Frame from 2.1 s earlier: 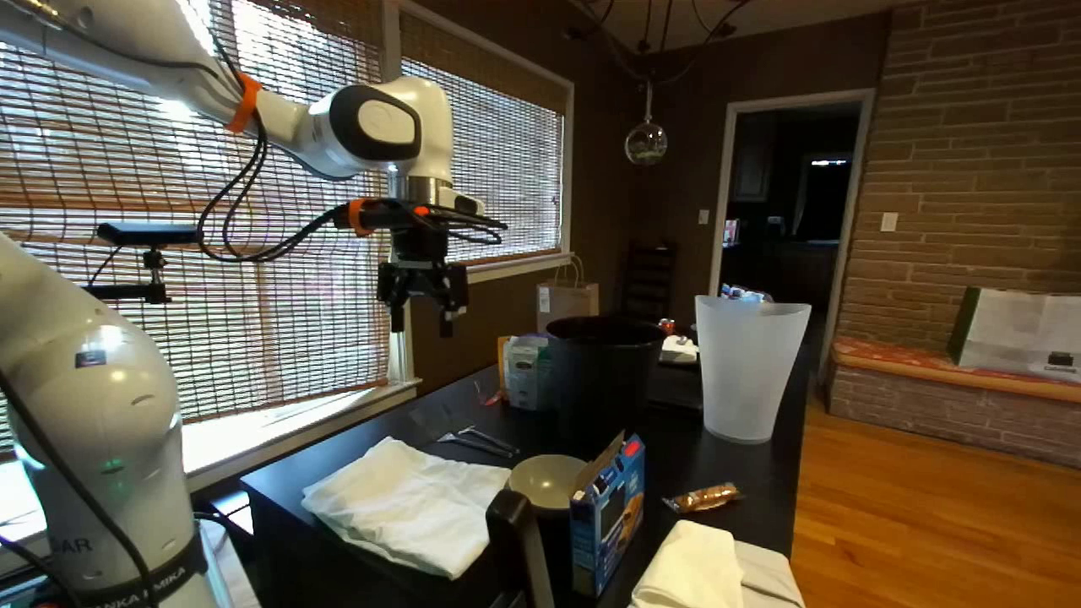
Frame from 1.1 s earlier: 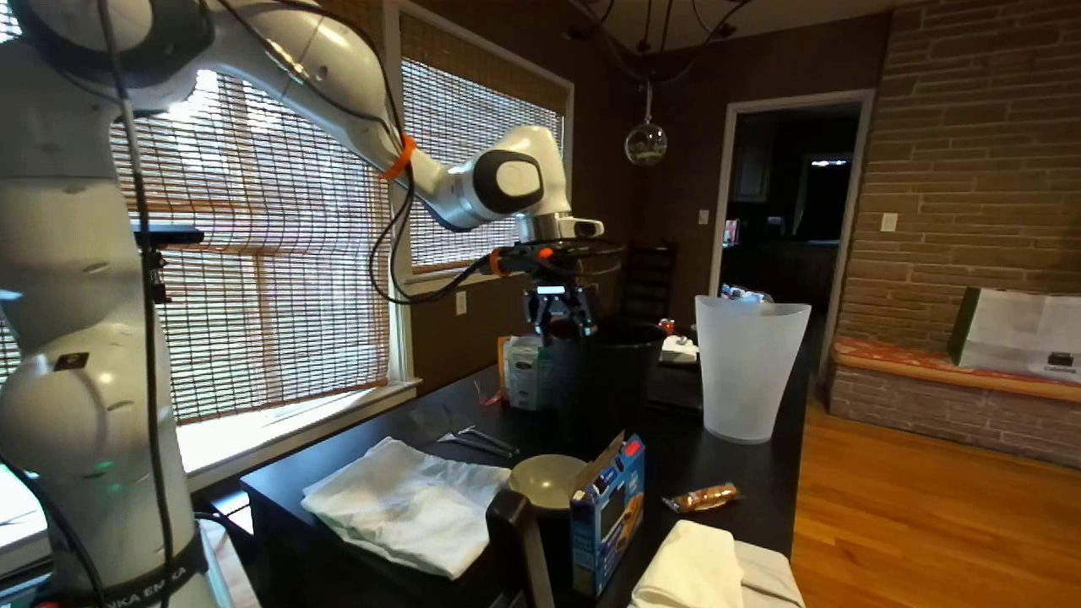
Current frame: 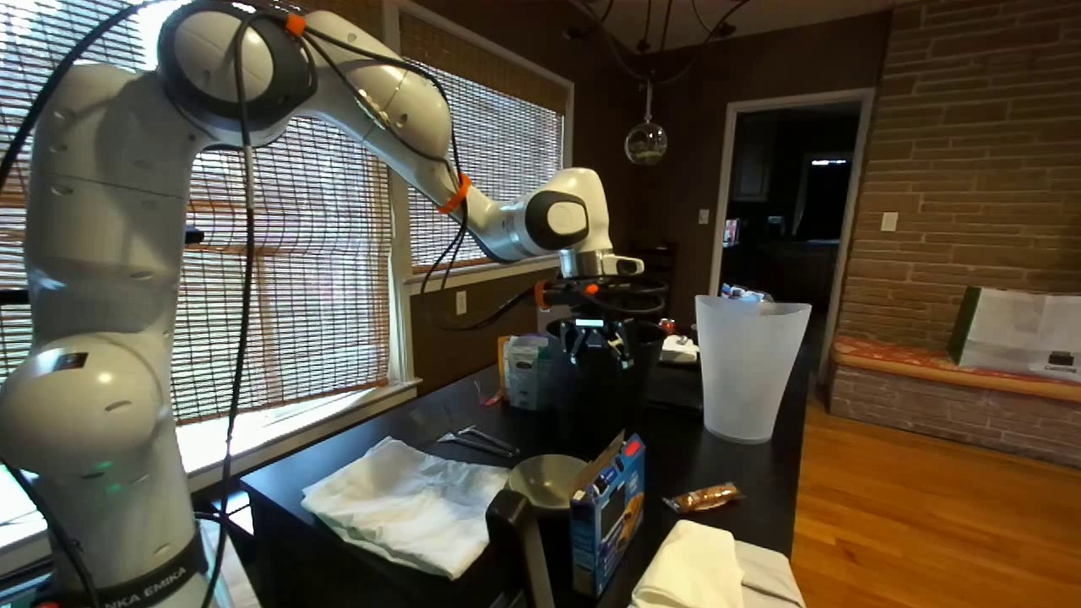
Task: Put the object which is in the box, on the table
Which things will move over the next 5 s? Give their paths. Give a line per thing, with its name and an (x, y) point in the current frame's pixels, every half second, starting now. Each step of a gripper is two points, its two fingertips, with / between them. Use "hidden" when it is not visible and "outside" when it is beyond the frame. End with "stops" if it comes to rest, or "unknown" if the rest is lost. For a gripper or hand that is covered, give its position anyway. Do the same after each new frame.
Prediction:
blue cardboard snack box: (608, 515) (608, 515) (608, 515) (608, 515) (608, 515) (606, 526) (602, 528) (600, 525) (611, 505) (618, 441) (614, 384)
gripper: (625, 382)/(587, 378) (644, 412)/(600, 407) (648, 433)/(603, 425) (646, 451)/(601, 441) (651, 473)/(605, 461) (650, 493)/(603, 477) (639, 497)/(604, 484) (634, 496)/(616, 490) (646, 481)/(629, 475) (646, 416)/(629, 411) (648, 345)/(631, 341)

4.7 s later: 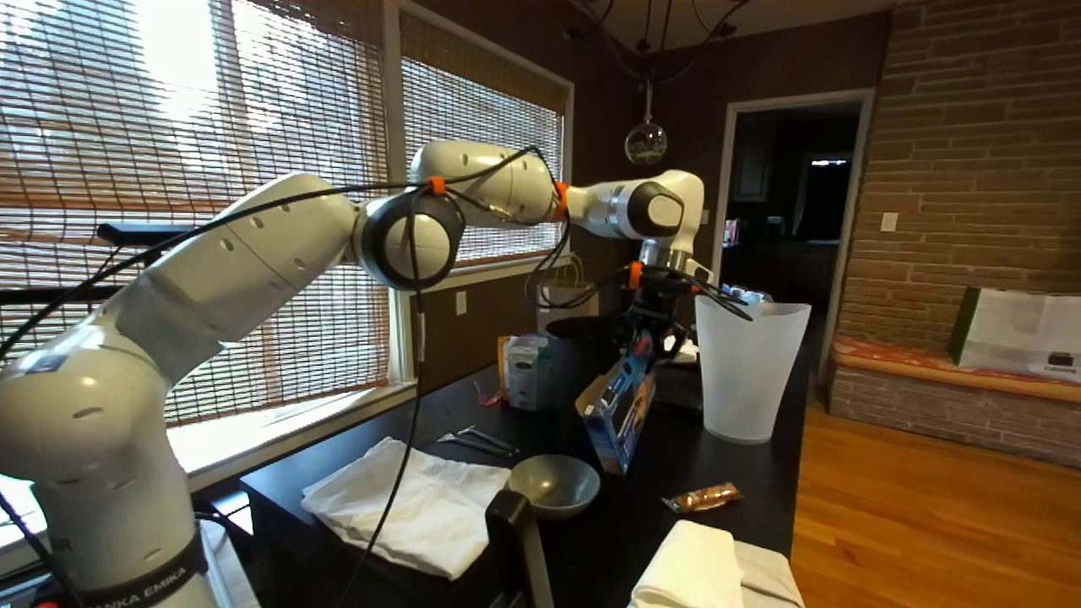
blue cardboard snack box: (620, 405) (609, 366) (578, 351) (552, 355) (546, 354) (552, 352) (540, 351) (535, 355) (525, 360) (535, 358) (540, 355)
gripper: (649, 376)/(633, 372) (633, 331)/(617, 327) (601, 326)/(585, 320) (571, 331)/(554, 324) (567, 334)/(550, 327) (569, 327)/(552, 322) (561, 317)/(545, 314) (554, 325)/(539, 321) (544, 332)/(529, 329) (553, 332)/(538, 331) (566, 326)/(551, 325)

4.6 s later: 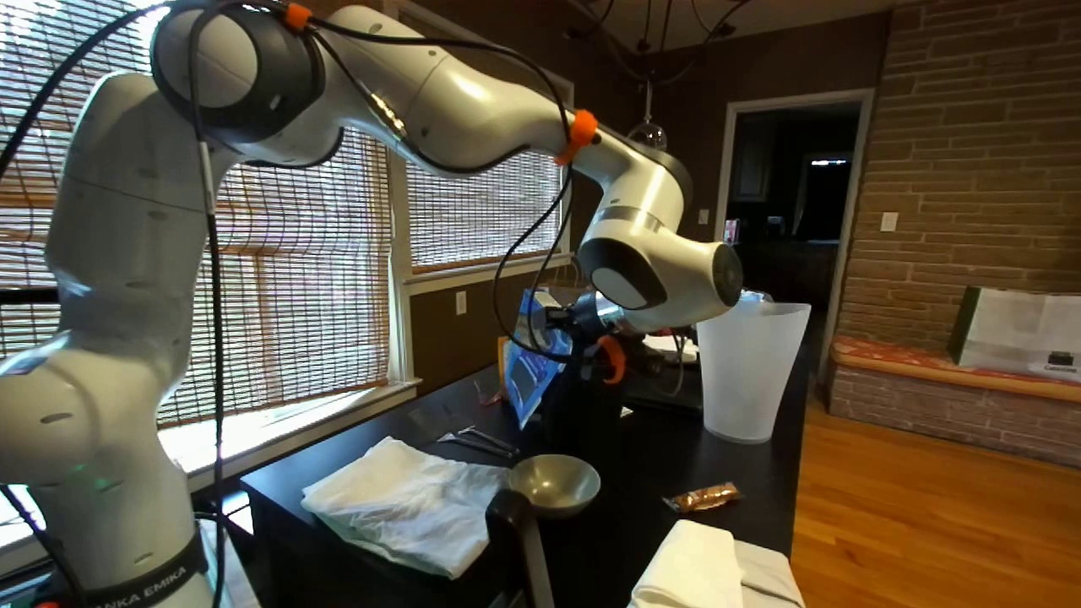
blue cardboard snack box: (537, 358) (541, 355) (545, 351) (549, 348) (557, 347) (561, 345) (563, 342) (564, 339) (559, 340) (551, 344) (560, 354)
gripper: (555, 332)/(540, 331) (568, 326)/(553, 325) (570, 330)/(555, 329) (569, 323)/(553, 323) (578, 323)/(562, 322) (578, 324)/(562, 323) (583, 327)/(566, 325) (587, 320)/(570, 318) (586, 323)/(569, 320) (573, 331)/(556, 332) (581, 348)/(564, 350)

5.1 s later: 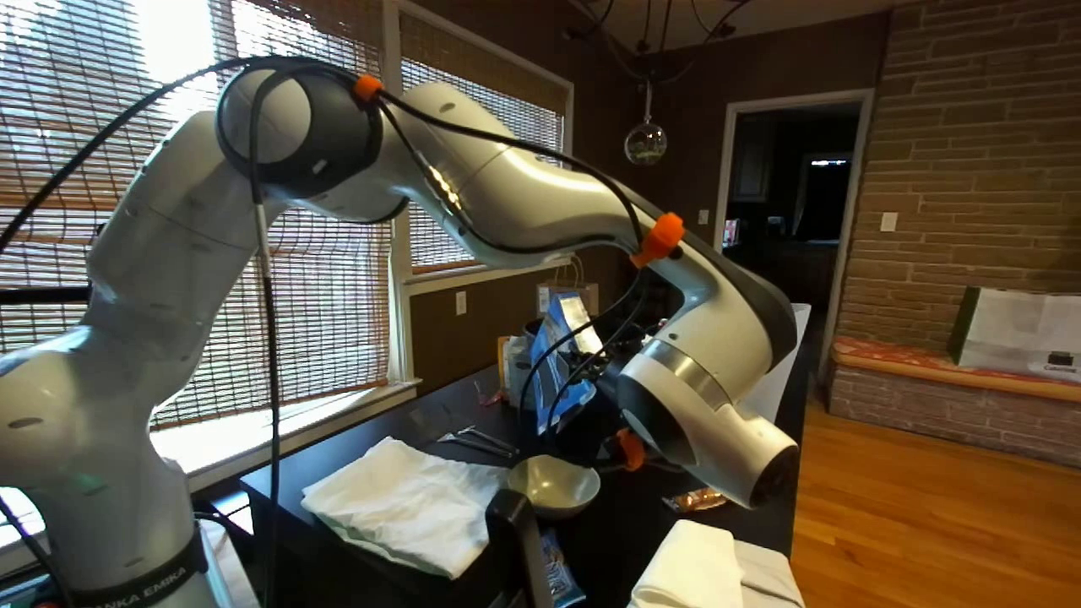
blue cardboard snack box: (562, 356) (561, 355) (562, 349) (564, 344) (564, 341) (563, 341) (561, 328) (562, 326) (540, 338) (511, 345) (508, 370)
gripper: (582, 349)/(566, 351) (580, 346)/(563, 348) (587, 335)/(571, 336) (590, 334)/(574, 334) (588, 333)/(572, 333) (586, 331)/(570, 330) (583, 316)/(567, 317) (583, 318)/(568, 320) (562, 320)/(548, 323) (523, 312)/(513, 315) (509, 339)/(503, 343)

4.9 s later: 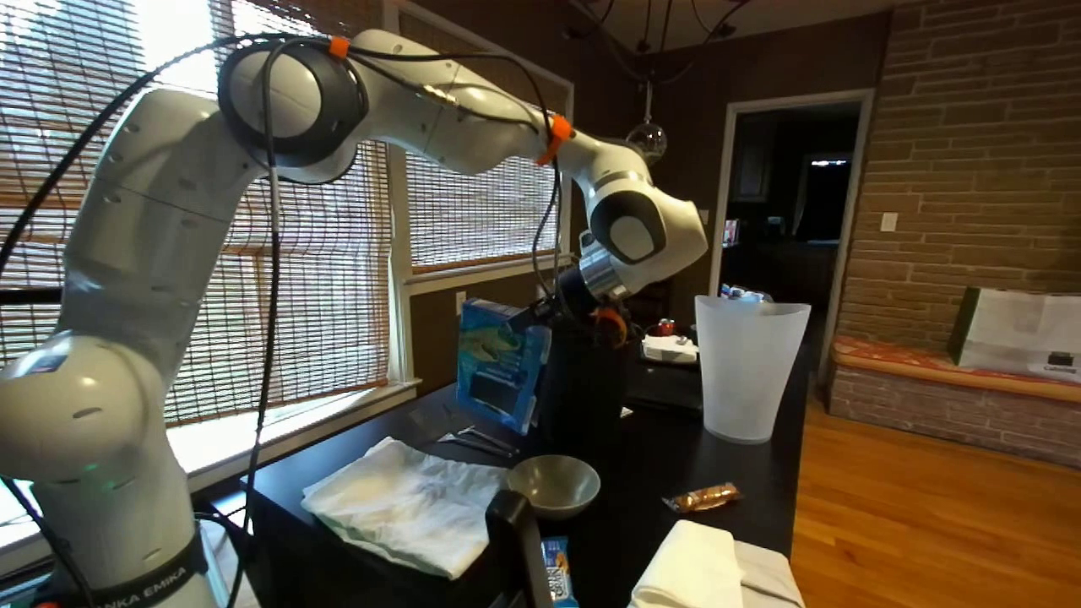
blue cardboard snack box: (503, 367) (520, 379) (547, 382) (559, 379) (562, 384) (563, 392) (565, 399) (567, 406) (571, 410) (570, 420) (556, 439)
gripper: (510, 331)/(502, 335) (516, 347)/(512, 352) (535, 352)/(535, 359) (540, 354)/(542, 362) (540, 357)/(542, 365) (538, 374)/(541, 381) (541, 385)/(546, 391) (542, 393)/(549, 399) (544, 399)/(550, 405) stops

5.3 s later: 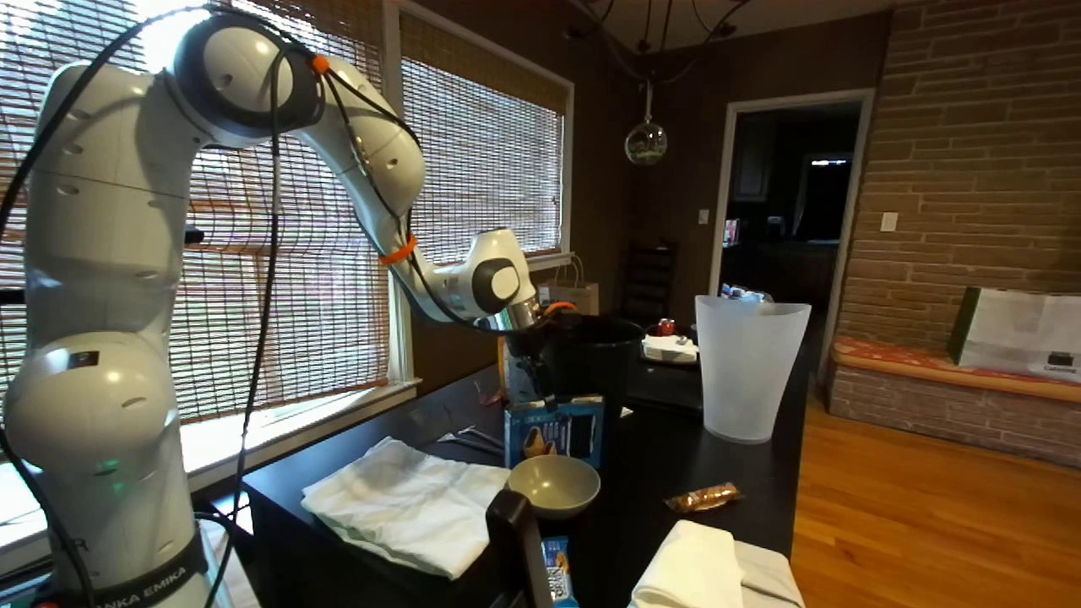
gripper: (542, 392)/(554, 408) (537, 372)/(544, 390) (544, 357)/(543, 379) (583, 387)/(562, 410) (582, 402)/(554, 425) (564, 432)/(530, 453) (552, 463)/(508, 490) (558, 487)/(508, 520) (558, 500)/(508, 532) (572, 514)/(527, 548) (575, 540)/(531, 573)

